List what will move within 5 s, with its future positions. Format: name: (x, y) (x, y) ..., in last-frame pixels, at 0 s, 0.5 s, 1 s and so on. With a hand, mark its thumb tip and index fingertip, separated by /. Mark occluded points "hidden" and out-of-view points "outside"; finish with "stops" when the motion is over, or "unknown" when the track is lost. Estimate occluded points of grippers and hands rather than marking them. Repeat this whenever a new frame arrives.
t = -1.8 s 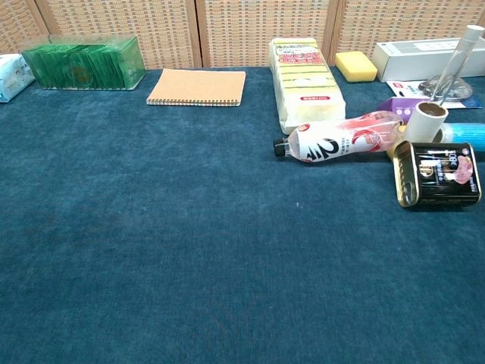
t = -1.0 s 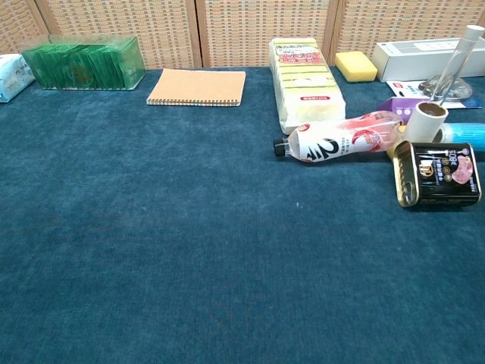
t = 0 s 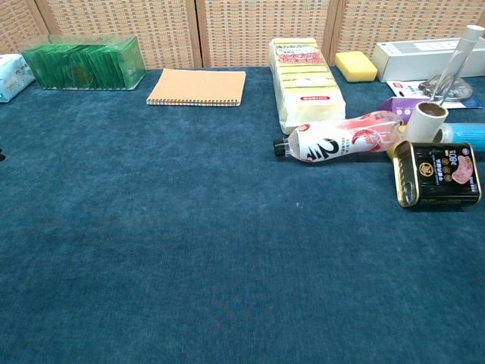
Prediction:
clear test tube with white cap: (446, 86) (446, 86) (446, 86) (446, 86) (445, 86) (444, 88) (445, 91) (447, 90) (450, 83) (456, 71) (462, 58)
right robot hand: outside (455, 93)/(470, 53) (440, 98)/(454, 65) (432, 99)/(444, 72) (434, 98)/(442, 74) (434, 100)/(440, 76) (434, 97)/(441, 77) (432, 95)/(442, 77) (436, 88)/(447, 71) (443, 77)/(456, 59) (450, 61)/(464, 41)
left robot hand: (0, 146)/(2, 150) (0, 153)/(0, 158) (0, 158)/(3, 163) (0, 162)/(6, 168) (0, 165)/(8, 171) (0, 167)/(9, 173) (0, 165)/(7, 171) (0, 164)/(6, 170) outside outside outside

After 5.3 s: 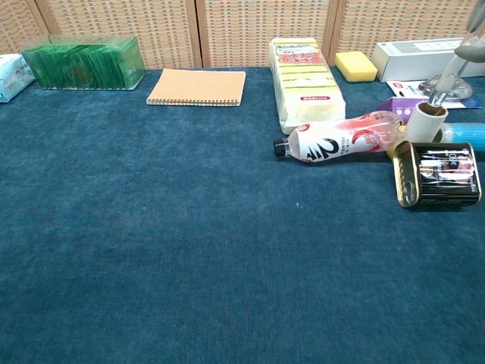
clear test tube with white cap: (466, 49) (473, 37) (483, 27) (483, 17) (483, 20) hidden hidden hidden hidden hidden hidden
right robot hand: (455, 51)/(469, 30) (465, 34)/(478, 14) (476, 15)/(483, 0) outside outside outside outside outside outside outside outside

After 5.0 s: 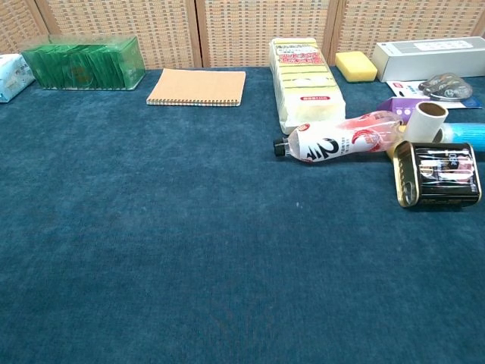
clear test tube with white cap: hidden (483, 43) (472, 35) (465, 26) (459, 33) (456, 46) (451, 64) (444, 76) (436, 87) (434, 95) (434, 96)
right robot hand: outside (474, 19)/(482, 5) (445, 13)/(468, 2) (440, 5)/(461, 1) (434, 16)/(456, 6) (432, 31)/(454, 20) (426, 52)/(448, 42) (419, 67)/(438, 59) (410, 78)/(427, 71) (408, 87)/(420, 80) (408, 91)/(408, 82)

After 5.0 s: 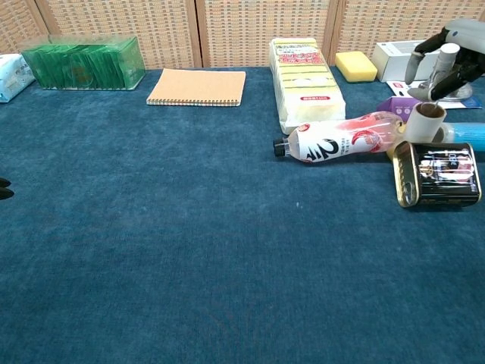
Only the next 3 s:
clear test tube with white cap: (434, 96) (440, 96) (440, 95) (446, 96) (430, 90) stops
right robot hand: (408, 91)/(408, 82) (413, 98)/(405, 77) (417, 99)/(407, 72) (424, 105)/(412, 69) (423, 107)/(408, 67) (436, 97)/(424, 58) (483, 82)/(469, 43)

